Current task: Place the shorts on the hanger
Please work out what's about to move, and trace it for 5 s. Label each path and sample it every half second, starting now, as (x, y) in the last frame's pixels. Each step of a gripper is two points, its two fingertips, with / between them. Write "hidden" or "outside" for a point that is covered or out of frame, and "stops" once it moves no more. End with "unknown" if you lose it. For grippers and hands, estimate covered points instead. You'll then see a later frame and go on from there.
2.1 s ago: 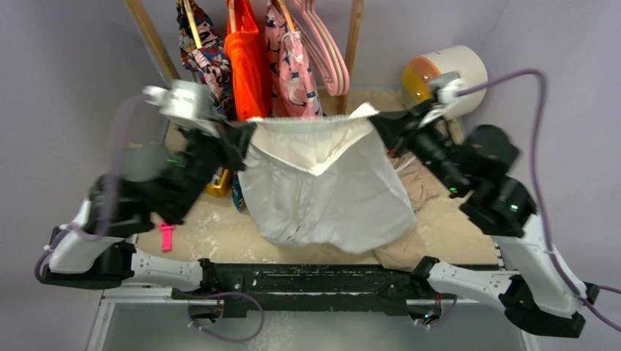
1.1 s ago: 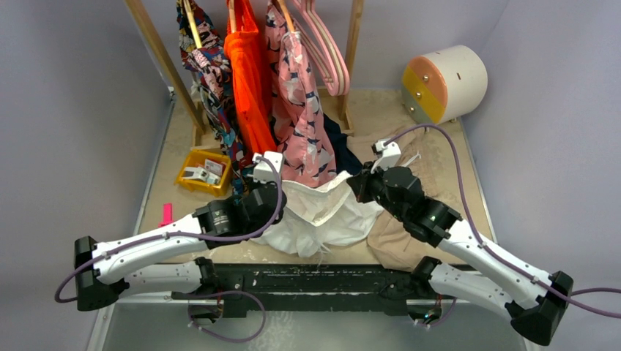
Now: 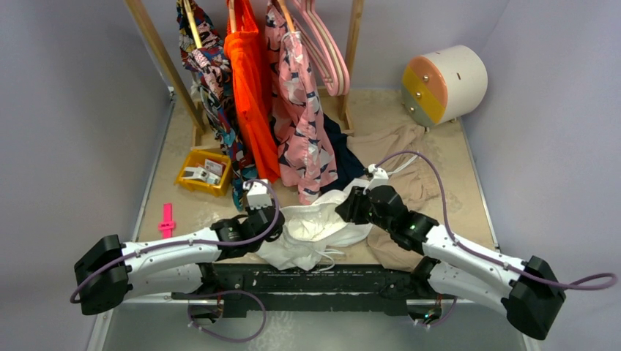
pink plastic hanger: (325, 41) (325, 41) (325, 41) (325, 41) (325, 41) (324, 40) (326, 39) (328, 37) (330, 36) (335, 36) (339, 37)
robot's left gripper: (274, 216)/(279, 216) (266, 212)/(283, 210) (261, 196)/(283, 198) (262, 196)/(283, 203) (263, 198)/(283, 206) stops
robot's right gripper: (337, 209)/(346, 209) (337, 189)/(354, 183) (351, 106)/(373, 99) (351, 70)/(369, 66) (347, 74)/(359, 71) (346, 76)/(355, 74) (348, 76)/(359, 73) (354, 72)/(356, 71) (354, 71)/(354, 71) (363, 66)/(363, 66) (366, 75)/(366, 75)

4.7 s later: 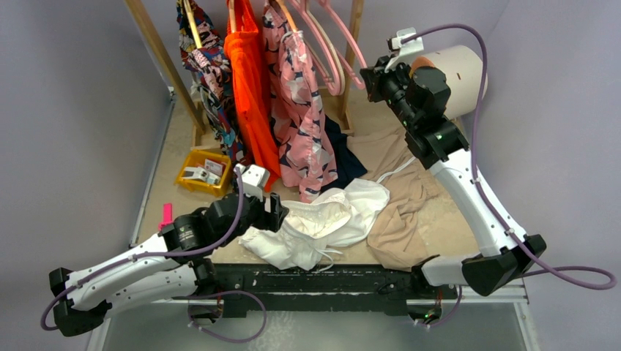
robot's right gripper: (365, 69)/(365, 69) (367, 75)/(367, 75) (358, 67)/(377, 61) (344, 48)/(364, 42) (345, 50)/(364, 45) (359, 40)/(385, 33) (361, 50)/(385, 44) (362, 57)/(380, 52) (355, 62)/(364, 59) (356, 55)/(358, 55) (350, 56)/(350, 56)

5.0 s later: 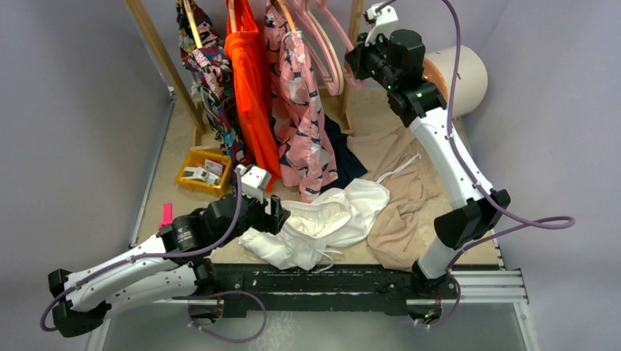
pink plastic hanger: (334, 32) (340, 31) (344, 29) (361, 48) (385, 86) (402, 101) (336, 161) (318, 189) (312, 202) (309, 205) (305, 211)
robot's left gripper: (270, 201)/(289, 211) (270, 202)/(289, 211) (270, 202)/(289, 211) (269, 201)/(288, 210) (263, 198)/(282, 207) (235, 162)/(255, 170) (222, 145)/(239, 170) (276, 163)/(288, 193) (280, 160)/(294, 192) (292, 194)/(293, 201) (287, 210)/(287, 211)
robot's right gripper: (350, 55)/(350, 55) (352, 54)/(352, 54) (356, 52)/(356, 52) (382, 76)/(382, 76) (408, 124)/(409, 124) (435, 155)/(436, 154) (387, 197)/(387, 197) (374, 209)/(374, 209) (373, 217)/(373, 217) (370, 219)/(370, 219) (366, 224)/(366, 208)

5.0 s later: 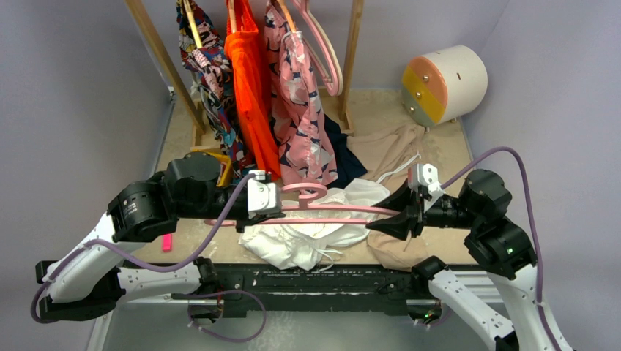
pink plastic hanger: (305, 211) (309, 204) (326, 205) (329, 203) (331, 201) (332, 200) (333, 201) (351, 208) (361, 211) stops
robot's left gripper: (287, 211)/(287, 211) (292, 207)/(292, 208) (307, 209)/(307, 210) (313, 207)/(313, 208) (315, 204)/(315, 205) (315, 203)/(315, 204) (307, 187)/(312, 209) (261, 172)/(277, 198) (251, 177)/(267, 197) (269, 180)/(282, 199) (280, 192)/(282, 195)
robot's right gripper: (366, 223)/(367, 210) (357, 218)/(355, 189) (340, 207)/(337, 181) (332, 206)/(330, 190) (328, 200)/(326, 189) (326, 196)/(325, 191) (327, 189)/(327, 189) (348, 186)/(348, 186) (360, 194)/(360, 194) (364, 203)/(364, 203) (363, 202)/(363, 202)

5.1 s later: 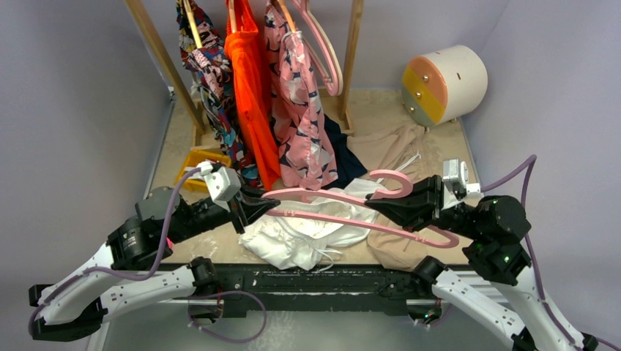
pink plastic hanger: (363, 211) (362, 209) (361, 209) (359, 209) (357, 213) (362, 210) (378, 202) (386, 203) (382, 207) (378, 211) (376, 214)
robot's left gripper: (281, 195)/(281, 196) (281, 196)/(282, 198) (280, 197)/(281, 199) (277, 199)/(278, 201) (274, 200)/(275, 202) (267, 183)/(280, 202) (248, 180)/(270, 192) (259, 211)/(281, 207) (264, 214)/(282, 210) (266, 211)/(281, 207) (270, 211)/(274, 211)
robot's right gripper: (363, 200)/(363, 200) (354, 199)/(355, 195) (354, 202)/(354, 197) (355, 209)/(355, 202) (356, 206)/(356, 205) (361, 194)/(361, 194) (379, 177)/(379, 177) (384, 184)/(384, 184) (375, 190)/(375, 190) (368, 194)/(368, 194) (368, 194)/(368, 194)

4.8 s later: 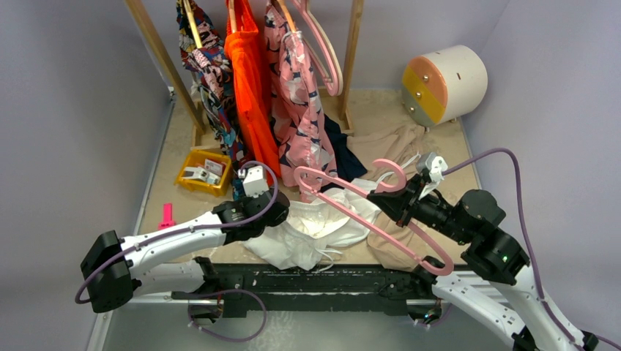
white shorts: (315, 225) (314, 225) (310, 221) (310, 220) (309, 219) (307, 217) (305, 216) (302, 213) (301, 209) (300, 207) (298, 205)
pink plastic hanger: (376, 213) (375, 214) (373, 214) (368, 216) (357, 214) (346, 208) (331, 205) (320, 202) (316, 198) (314, 197) (312, 195)
robot's left gripper: (267, 211)/(280, 208) (271, 211)/(271, 211) (265, 191)/(265, 191) (264, 194)/(264, 194) (265, 188)/(265, 188) (272, 181)/(272, 181) (284, 175)/(284, 175) (292, 173)/(292, 173) (293, 176)/(293, 176) (293, 167)/(293, 167) (299, 167)/(299, 167)
robot's right gripper: (368, 193)/(368, 193) (367, 195)/(367, 194) (368, 193)/(368, 193) (356, 199)/(356, 199) (346, 198)/(346, 198) (338, 195)/(338, 195) (326, 192)/(326, 192) (308, 192)/(308, 192) (303, 183)/(303, 183) stops

